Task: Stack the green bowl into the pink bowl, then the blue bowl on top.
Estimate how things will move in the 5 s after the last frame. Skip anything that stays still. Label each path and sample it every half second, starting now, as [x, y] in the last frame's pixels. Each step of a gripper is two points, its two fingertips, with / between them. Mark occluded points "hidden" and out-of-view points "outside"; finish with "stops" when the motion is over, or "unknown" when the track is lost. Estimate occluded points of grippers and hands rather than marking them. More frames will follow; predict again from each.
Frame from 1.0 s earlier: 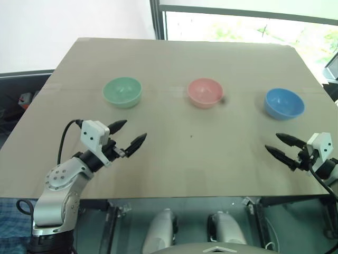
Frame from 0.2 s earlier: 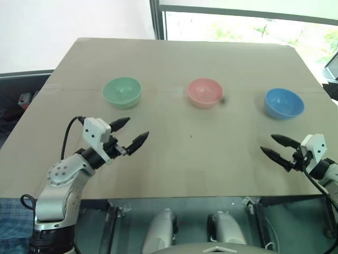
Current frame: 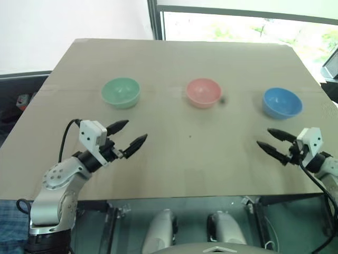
green bowl: [122, 93] [120, 93] [115, 94] [111, 95] [114, 94] [116, 93] [118, 92] [121, 91] [134, 87] [154, 80] [193, 72]
pink bowl: [205, 93] [205, 93] [200, 92] [201, 87] [206, 118] [202, 128] [204, 128] [206, 128] stops
blue bowl: [283, 103] [284, 103] [279, 101] [276, 99] [278, 101] [281, 102] [283, 102] [285, 103] stops
left gripper: [129, 120]/[148, 134] [121, 122]/[141, 134] [115, 126]/[137, 139] [115, 127]/[137, 140] [124, 125]/[144, 140] [134, 119]/[151, 136] [127, 110]/[146, 126] [119, 99]/[140, 114] [134, 94]/[152, 107] [158, 90]/[170, 100] [195, 87]/[203, 94]
right gripper: [267, 129]/[256, 141] [214, 84]/[205, 98] [196, 99]/[192, 108] [195, 99]/[192, 105] [206, 132]/[203, 139] [192, 122]/[191, 148] [220, 106]/[214, 133] [254, 90]/[244, 117] [260, 91]/[249, 118] [258, 94]/[247, 121] [255, 96]/[245, 124]

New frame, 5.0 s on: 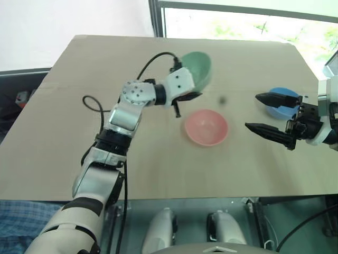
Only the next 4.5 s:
green bowl: [193, 72] [207, 97] [207, 122] [206, 125] [205, 124] [205, 124] [206, 125] stops
blue bowl: [285, 104] [285, 104] [285, 104] [285, 104] [284, 103] [275, 102] [241, 101] [213, 105] [211, 114] [209, 122]
left gripper: [195, 87]/[203, 94] [204, 113]/[210, 121] [220, 104]/[221, 128] [173, 102]/[179, 123] [139, 111]/[149, 129] [140, 110]/[150, 130] [143, 105]/[153, 125] [146, 99]/[155, 121] [142, 103]/[153, 121] [138, 107]/[151, 122]
right gripper: [255, 96]/[245, 124] [255, 98]/[244, 125] [254, 100]/[242, 127] [262, 98]/[248, 119] [267, 103]/[255, 117] [261, 111]/[256, 118] [236, 111]/[228, 120] [214, 117]/[204, 127] [236, 115]/[228, 125] [259, 113]/[252, 123]

